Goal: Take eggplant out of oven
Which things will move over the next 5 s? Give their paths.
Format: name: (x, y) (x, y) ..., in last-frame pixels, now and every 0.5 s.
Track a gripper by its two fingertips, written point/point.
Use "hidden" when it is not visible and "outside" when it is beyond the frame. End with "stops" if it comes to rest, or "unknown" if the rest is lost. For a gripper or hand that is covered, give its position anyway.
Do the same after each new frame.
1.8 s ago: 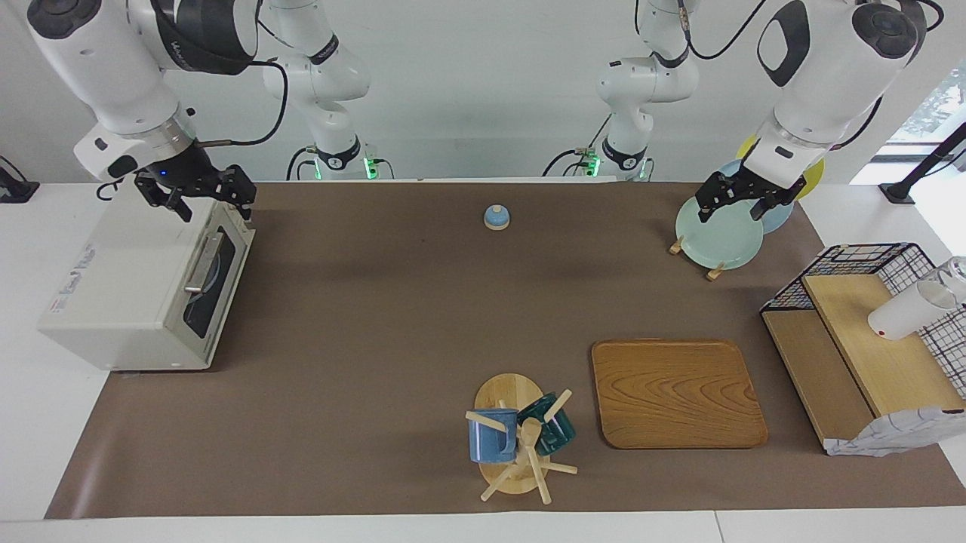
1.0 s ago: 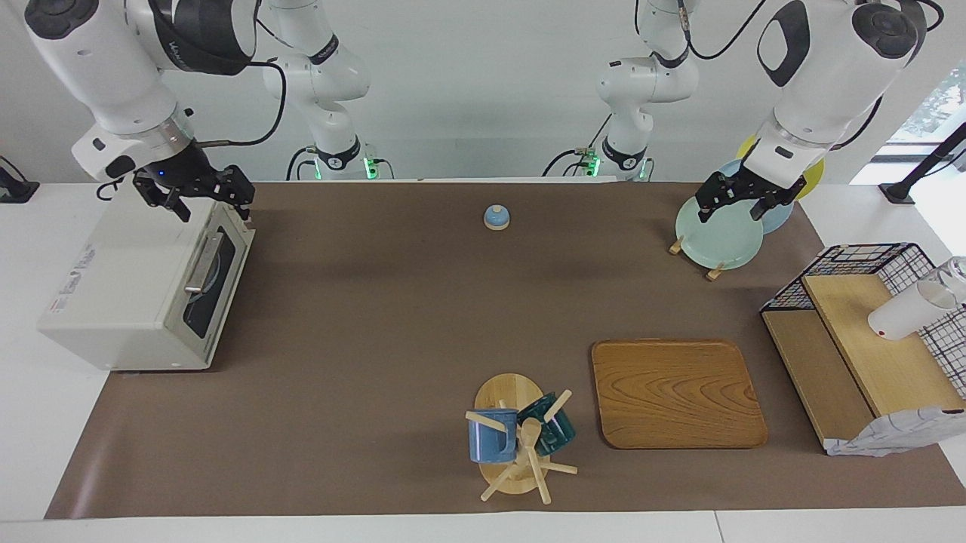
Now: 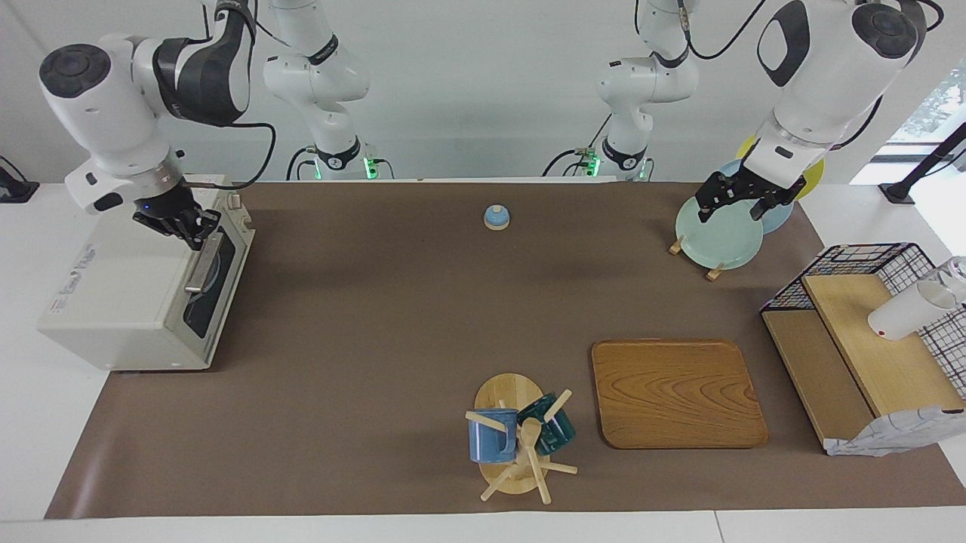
toaster oven door: (211, 287) (211, 287) (213, 287) (219, 287) (234, 290) (249, 297) (258, 303) stops
light blue plate: hidden hidden hidden hidden (190, 276) (199, 277) (206, 278) (216, 281) stops
dark purple eggplant: hidden hidden hidden hidden (194, 273) (204, 273) (211, 273) (220, 275) stops
robot's right gripper: (197, 246)/(197, 246) (201, 256)/(202, 256) (205, 258)/(205, 258) (220, 261)/(221, 261) (264, 278)/(265, 278) (289, 298)/(289, 298) (301, 311)/(302, 311) (309, 318)/(310, 318) (295, 284)/(316, 286) (262, 270)/(285, 272) (256, 272)/(279, 272)

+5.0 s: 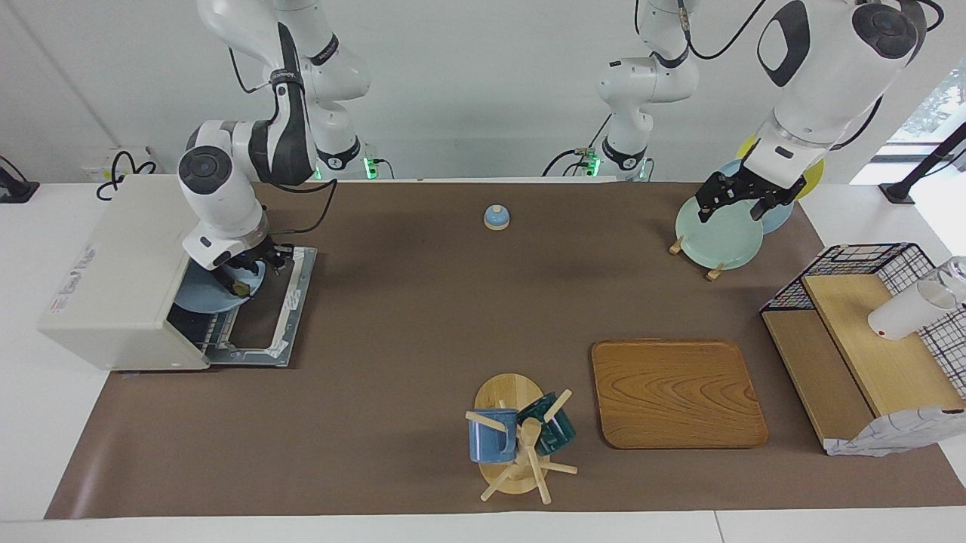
light blue plate: (217, 281) (217, 281) (220, 282) (297, 274) (416, 270) (487, 288) (503, 302) stops
dark purple eggplant: (222, 275) (222, 275) (226, 273) (303, 264) (420, 265) (490, 283) (506, 300) stops
robot's left gripper: (706, 219)/(754, 216) (706, 219)/(754, 216) (706, 219)/(754, 216) (706, 219)/(754, 216) (706, 219)/(754, 216) (706, 219)/(754, 216) (706, 219)/(754, 216) (706, 219)/(754, 216) (704, 218)/(753, 216) (643, 223)/(688, 219) (537, 268)/(578, 257)
robot's right gripper: (256, 272)/(277, 272) (255, 275)/(270, 275) (264, 270)/(265, 270) (343, 261)/(344, 261) (475, 273)/(476, 273) (527, 284)/(528, 284) (540, 297)/(545, 298) (500, 296)/(504, 296) (366, 308)/(369, 308) (323, 310)/(327, 310) (308, 311)/(311, 311)

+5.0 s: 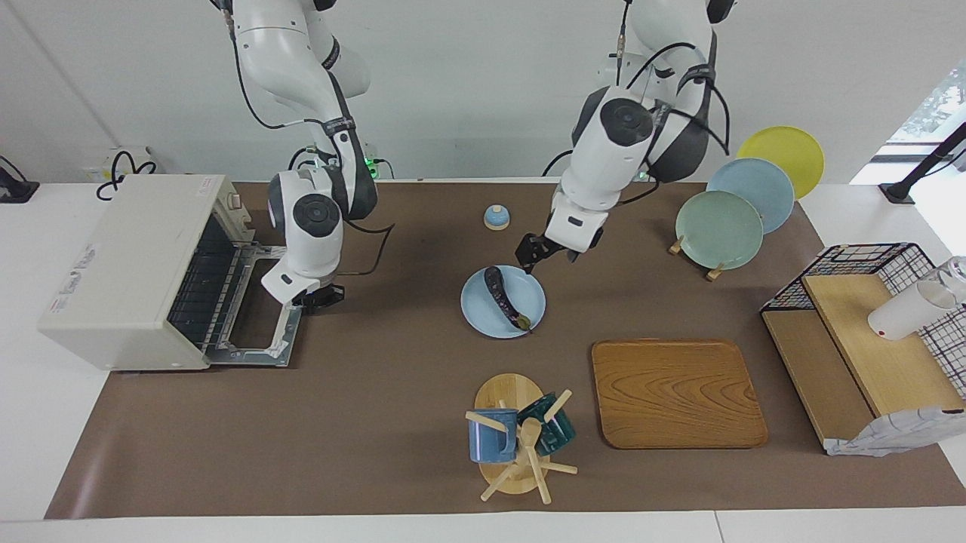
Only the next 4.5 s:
toaster oven door: (263, 305) (263, 305) (258, 302) (243, 293) (228, 288) (216, 287) stops
dark purple eggplant: (506, 300) (506, 300) (506, 300) (513, 303) (552, 313) (669, 351) (695, 396) (685, 398) stops
robot's left gripper: (530, 271)/(570, 260) (482, 287)/(518, 274) (476, 290)/(510, 276) (487, 291)/(503, 285) (523, 298)/(540, 293) (642, 325)/(661, 323) (674, 364)/(694, 366) (669, 373)/(690, 376) (682, 360)/(727, 363) (715, 270)/(765, 269)
robot's right gripper: (307, 311)/(311, 311) (304, 310)/(308, 310) (299, 303)/(303, 303) (277, 285)/(281, 285) (248, 274)/(253, 274) (212, 263)/(221, 263) (209, 252)/(218, 252) (218, 231)/(228, 231) (215, 220)/(250, 218) (199, 221)/(254, 217)

